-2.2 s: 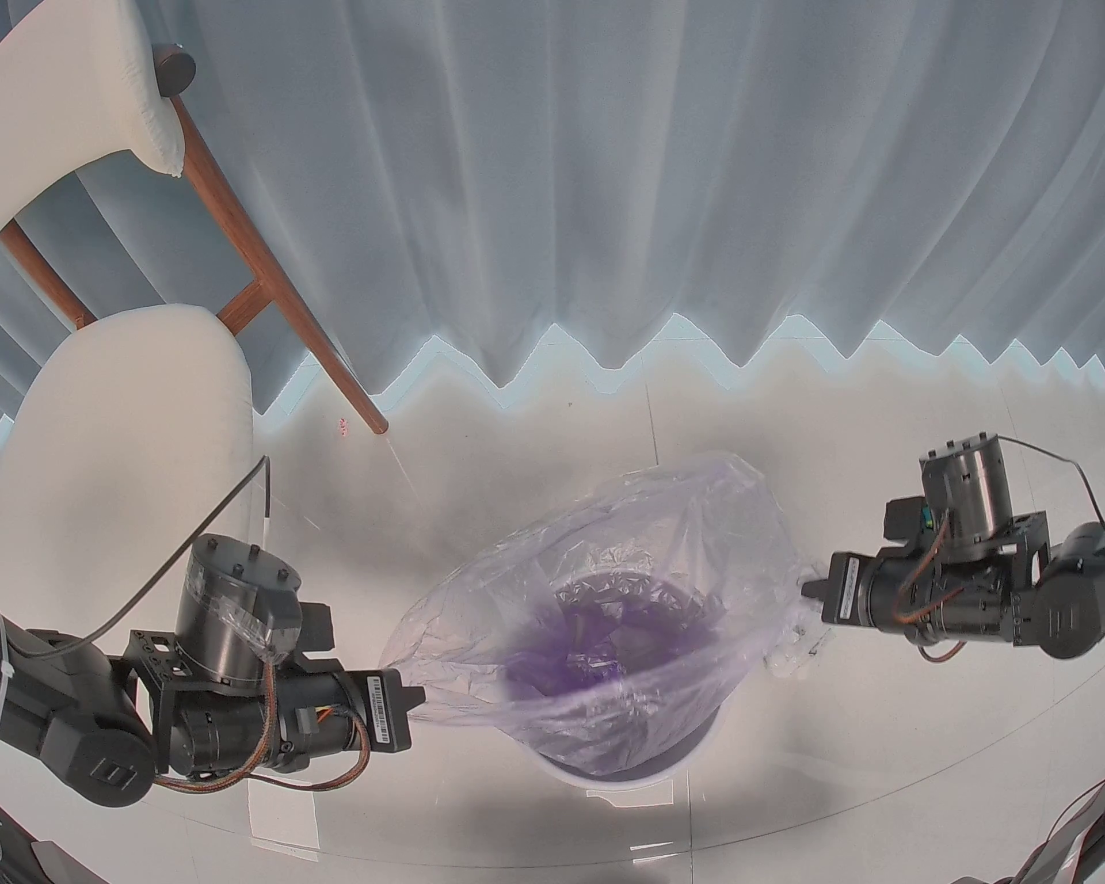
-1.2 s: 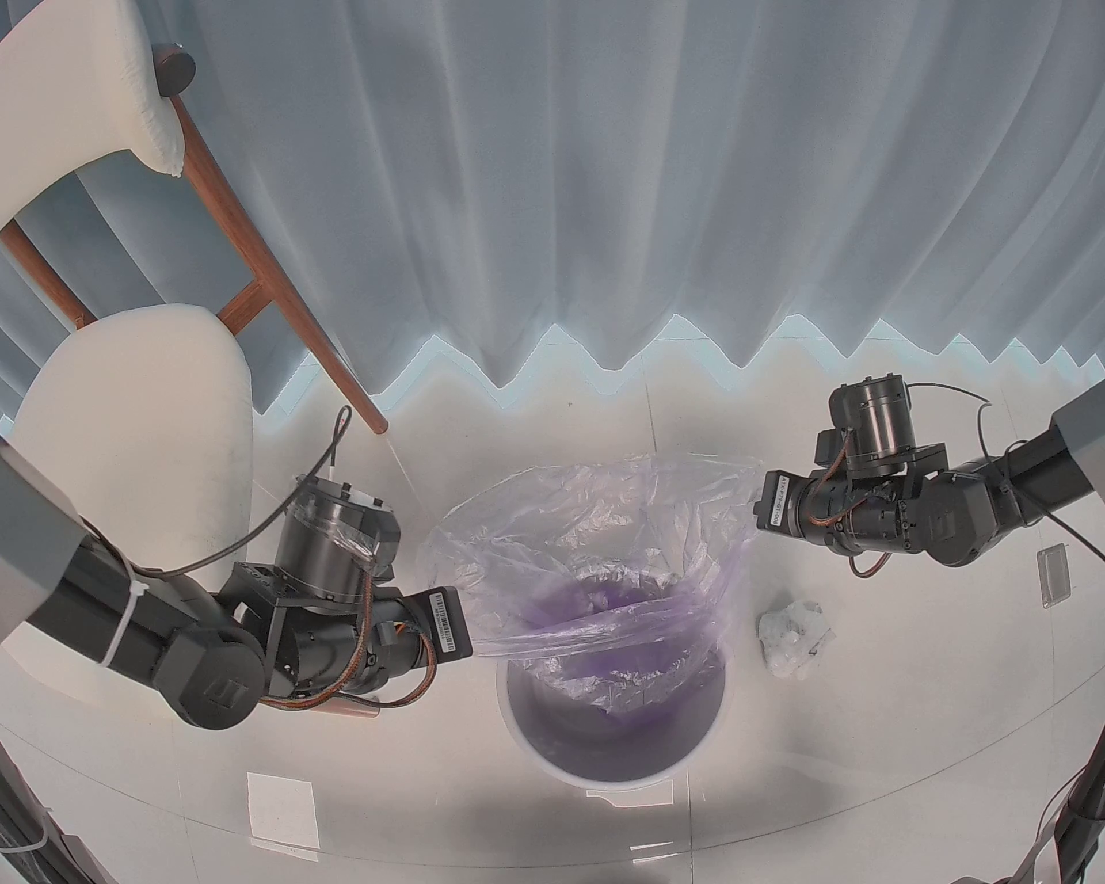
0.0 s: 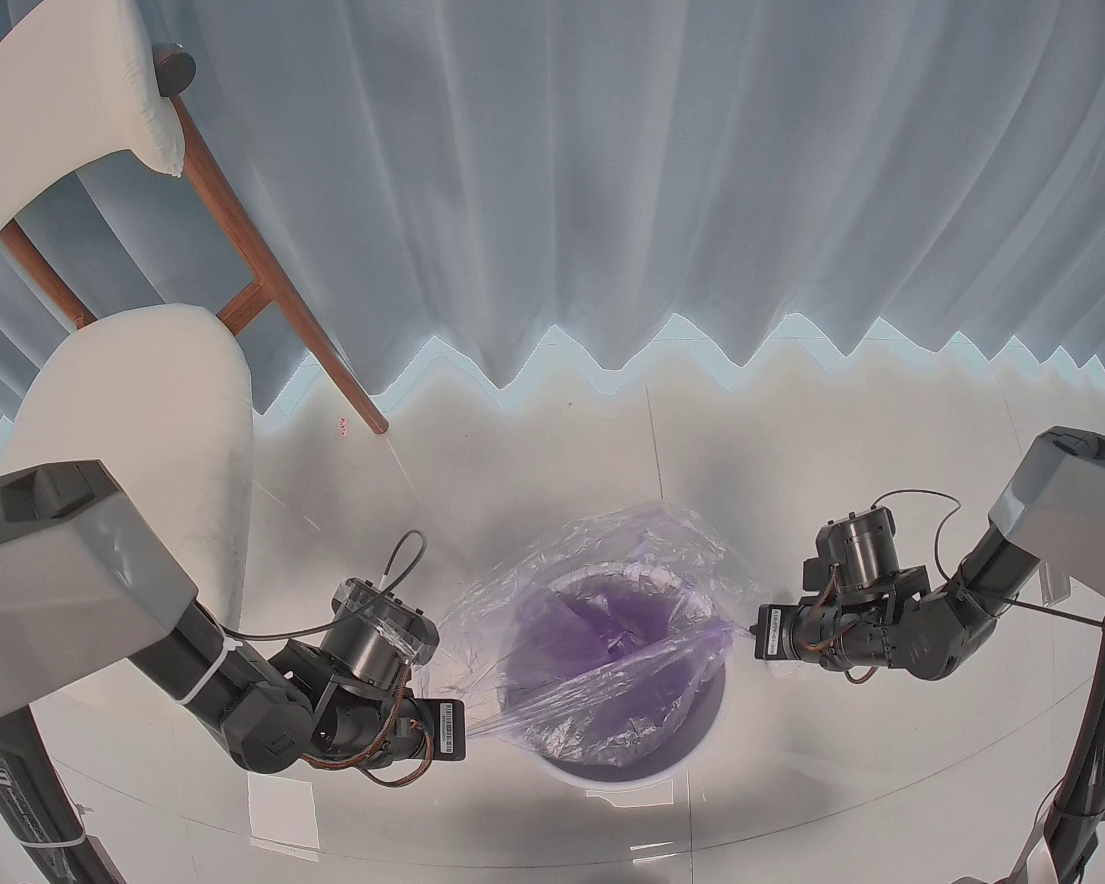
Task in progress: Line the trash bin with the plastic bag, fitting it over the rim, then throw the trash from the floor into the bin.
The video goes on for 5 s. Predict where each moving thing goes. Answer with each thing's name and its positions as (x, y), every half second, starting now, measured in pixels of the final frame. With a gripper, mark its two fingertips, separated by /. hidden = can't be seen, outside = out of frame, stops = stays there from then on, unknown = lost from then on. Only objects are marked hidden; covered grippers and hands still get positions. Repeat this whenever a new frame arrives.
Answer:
translucent purple plastic bag: (597, 635) (599, 674) (598, 683) (598, 685) (599, 676) (602, 661) (605, 645) (608, 638) stops
round lavender trash bin: (613, 675) (613, 675) (614, 673) (614, 671) (614, 663) (612, 651) (610, 638) stops
robot's left gripper: (445, 731)/(450, 731) (424, 783)/(428, 785) (421, 795)/(426, 797) (415, 792)/(419, 794) (417, 774)/(421, 776) (430, 723)/(434, 724) (392, 730)/(452, 746) (400, 675)/(486, 700) (433, 628)/(517, 658) (451, 589)/(536, 624) (466, 598)/(549, 639)
robot's right gripper: (755, 634)/(759, 634) (766, 692)/(770, 692) (765, 735)/(769, 734) (769, 733)/(772, 731) (774, 695)/(777, 694) (780, 653)/(784, 652) (766, 659)/(805, 655) (761, 631)/(825, 624) (763, 559)/(824, 561) (769, 560)/(832, 564) (770, 564)/(833, 568)

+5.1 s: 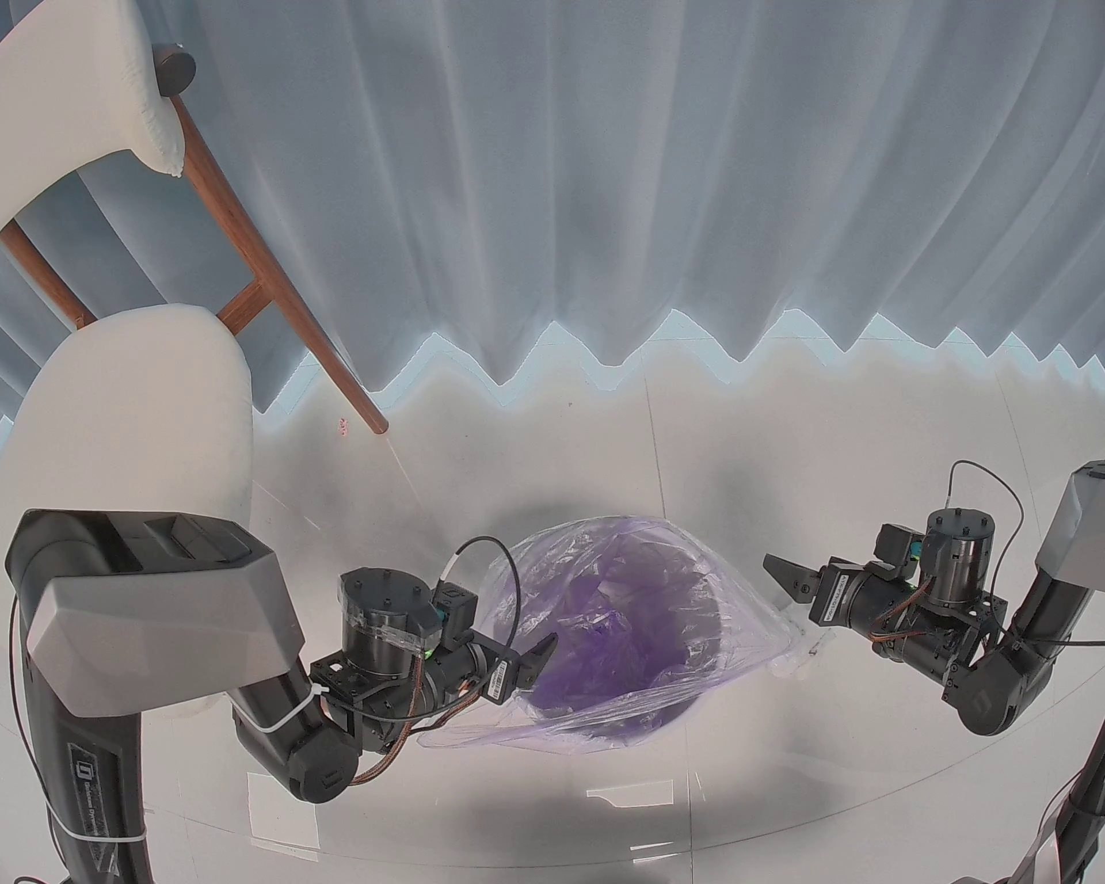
robot's left gripper: (468, 599)/(551, 639) (493, 581)/(501, 584) (482, 537)/(486, 538) (484, 558)/(488, 557) (493, 573)/(496, 571) (496, 553)/(499, 551) (493, 536)/(496, 534) (494, 536)/(497, 534) (498, 531)/(501, 529) (491, 541)/(494, 539) (489, 564)/(491, 562)
robot's right gripper: (771, 564)/(833, 568) (773, 568)/(835, 573) (773, 571)/(836, 575) (775, 574)/(836, 580) (772, 577)/(834, 582) (727, 573)/(787, 539) (698, 596)/(755, 548) (722, 557)/(725, 555) (722, 542)/(725, 542) (717, 526)/(720, 528) (723, 558)/(726, 560)

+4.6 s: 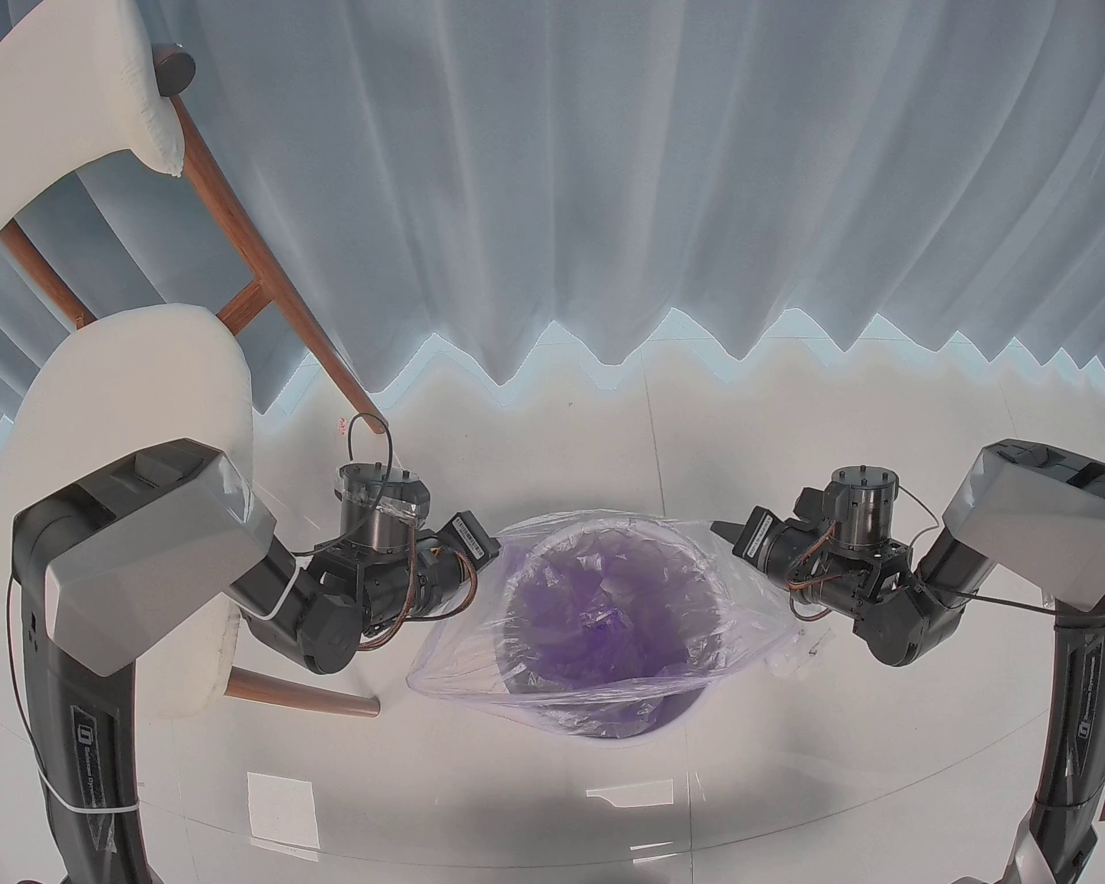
translucent purple plastic bag: (604, 623) (604, 642) (604, 641) (604, 640) (604, 633) (603, 598) (601, 556) stops
round lavender trash bin: (610, 634) (610, 646) (610, 646) (610, 646) (610, 640) (608, 605) (606, 563) stops
robot's left gripper: (493, 548)/(495, 546) (485, 563)/(488, 561) (445, 576)/(500, 525) (412, 575)/(472, 518) (356, 566)/(413, 504) (335, 601)/(385, 545) (344, 618)/(400, 565) (412, 641)/(472, 587) (430, 645)/(481, 587) (445, 634)/(473, 601) (459, 624)/(461, 621)
robot's right gripper: (718, 530)/(721, 532) (722, 562)/(725, 564) (713, 543)/(761, 578) (768, 552)/(816, 591) (815, 554)/(861, 595) (824, 588)/(871, 624) (811, 586)/(861, 622) (777, 562)/(826, 605) (754, 559)/(801, 605) (743, 565)/(790, 609) (740, 562)/(788, 606)

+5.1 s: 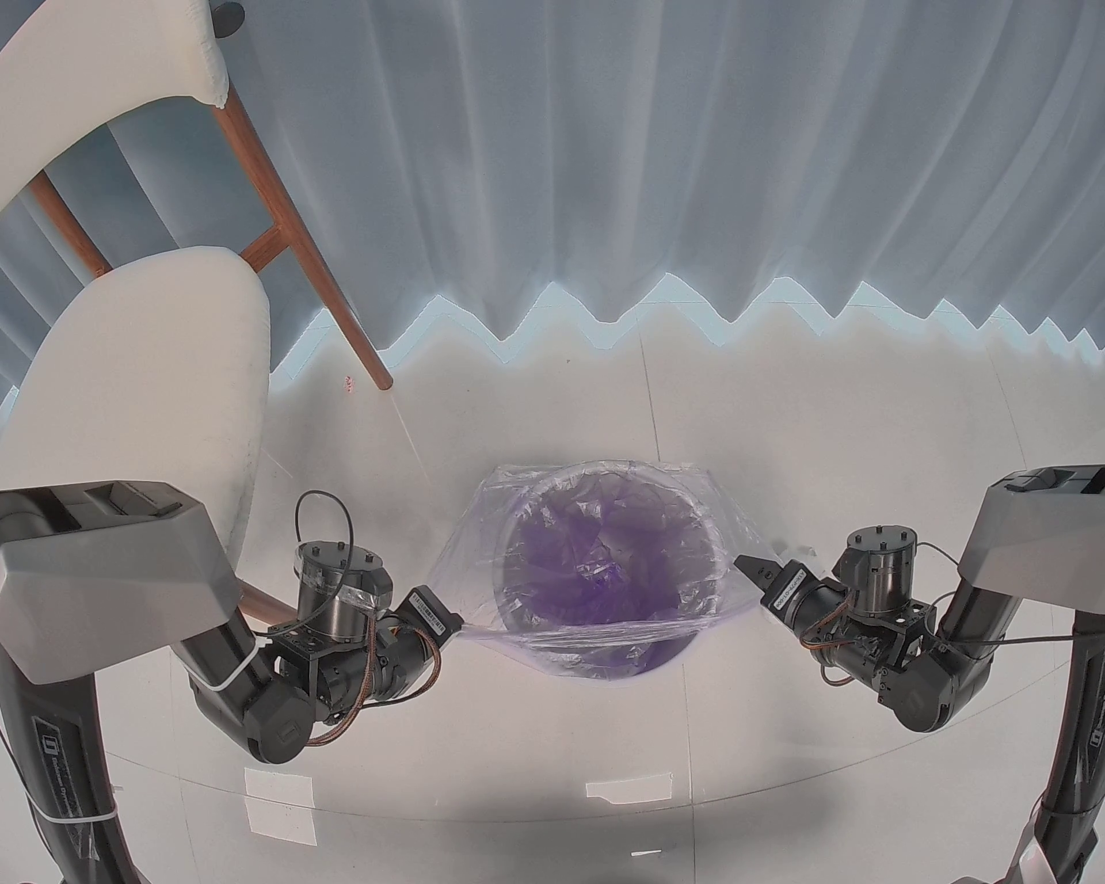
translucent purple plastic bag: (603, 565) (601, 568) (597, 583) (596, 591) (599, 589) (597, 578) (592, 561) (592, 547) stops
round lavender trash bin: (608, 570) (608, 570) (609, 571) (611, 572) (613, 573) (612, 571) (608, 558) (601, 539) stops
robot's left gripper: (458, 625)/(461, 622) (454, 634)/(456, 631) (473, 678)/(476, 676) (466, 700)/(469, 699) (444, 705)/(448, 704) (454, 664)/(458, 664) (444, 643)/(448, 642) (459, 650)/(462, 649) (442, 648)/(471, 638) (386, 677)/(456, 651) (296, 606)/(355, 576)
robot's right gripper: (742, 565)/(784, 604) (762, 589)/(765, 591) (738, 634)/(741, 636) (730, 656)/(734, 658) (756, 657)/(759, 659) (752, 629)/(755, 630) (737, 603)/(740, 605) (741, 606)/(744, 607) (725, 606)/(760, 626) (756, 614)/(810, 647) (793, 582)/(849, 619)

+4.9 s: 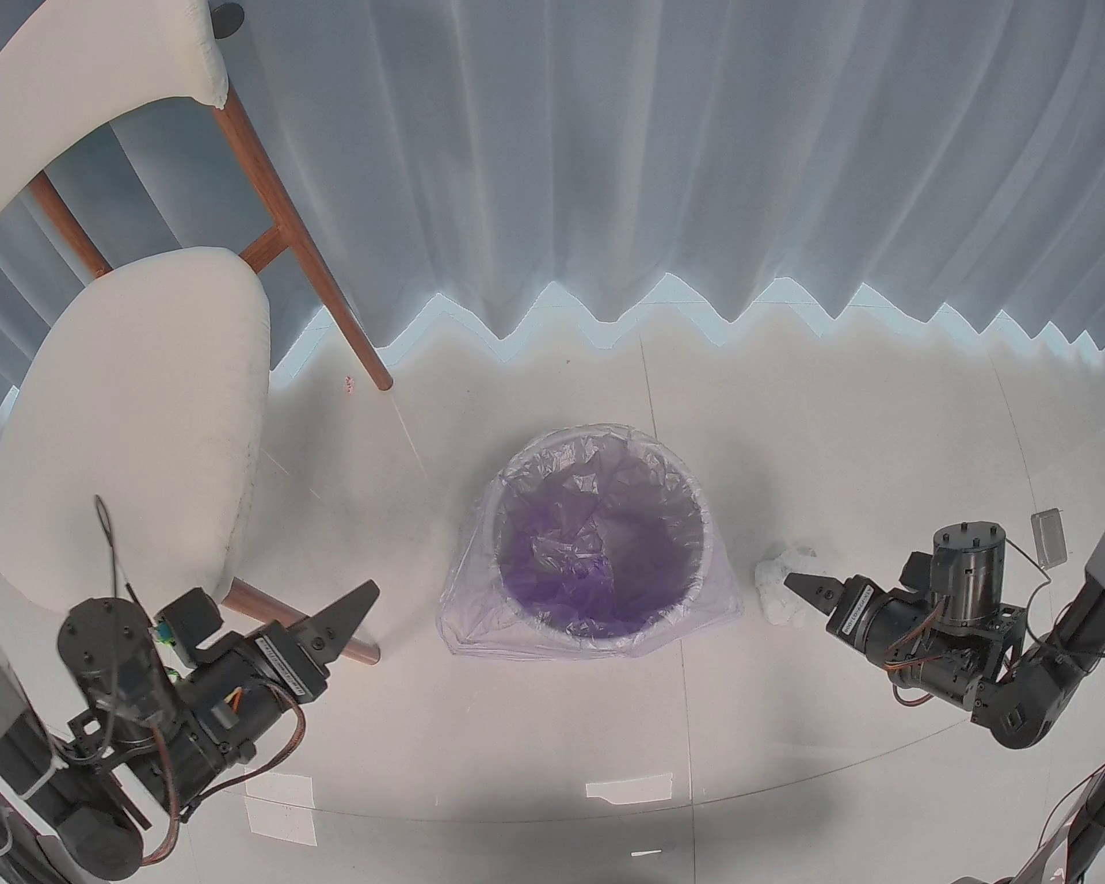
translucent purple plastic bag: (591, 549) (591, 549) (591, 549) (589, 548) (589, 560) (621, 625) (627, 653) (634, 680) stops
round lavender trash bin: (601, 539) (601, 539) (601, 539) (599, 539) (600, 554) (633, 611) (638, 638) (642, 665) stops
robot's left gripper: (313, 624)/(374, 594) (186, 468)/(247, 450) (79, 424)/(135, 387) (40, 412)/(93, 371) (45, 423)/(98, 384) (104, 429)/(158, 394) (213, 558)/(262, 529) (315, 678)/(390, 661) (393, 715)/(477, 714) (423, 706)/(504, 703) (435, 684)/(516, 678)
robot's right gripper: (791, 584)/(845, 621) (758, 515)/(825, 551) (674, 544)/(749, 568) (651, 559)/(709, 575) (685, 556)/(696, 558) (730, 587)/(740, 587) (716, 591)/(725, 589) (720, 617)/(728, 613) (718, 611)/(725, 608) stops

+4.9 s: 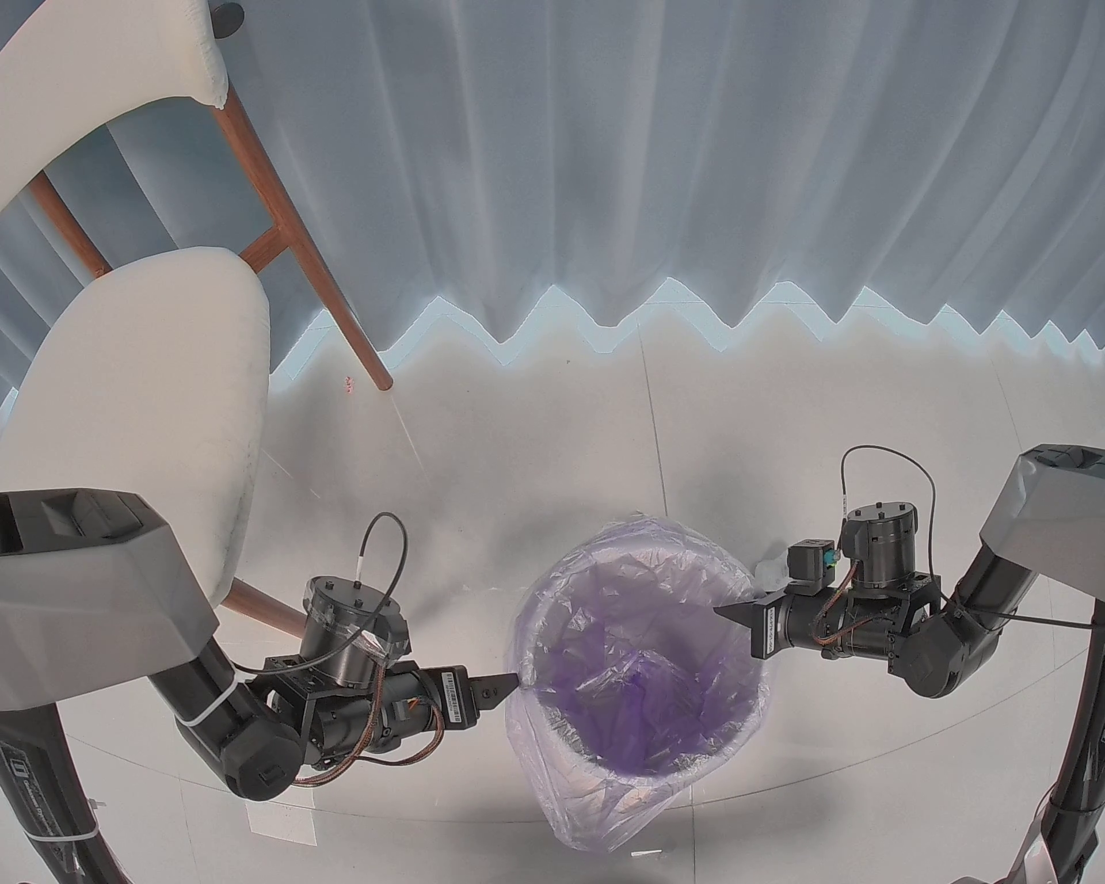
translucent purple plastic bag: (637, 673) (638, 673) (639, 672) (639, 673) (643, 671) (637, 662) (637, 642) (609, 580) (603, 577) (603, 591) (603, 604)
round lavender trash bin: (644, 661) (644, 661) (644, 661) (642, 662) (645, 661) (643, 651) (641, 630) (616, 575) (610, 573) (610, 585) (610, 597)
robot's left gripper: (432, 688)/(514, 682) (437, 678)/(518, 671) (435, 679)/(514, 671) (441, 665)/(516, 650) (436, 669)/(508, 651) (423, 677)/(497, 659) (392, 666)/(470, 644) (313, 653)/(353, 605) (260, 636)/(286, 577) (273, 669)/(309, 621) (366, 670)/(435, 626)
robot's right gripper: (719, 608)/(726, 604) (718, 607)/(726, 604) (718, 606)/(726, 603) (717, 608)/(725, 604) (721, 600)/(728, 596) (722, 591)/(729, 588) (731, 592)/(739, 591) (709, 557)/(718, 560) (660, 583)/(702, 594) (671, 593)/(744, 610) (730, 579)/(803, 595)

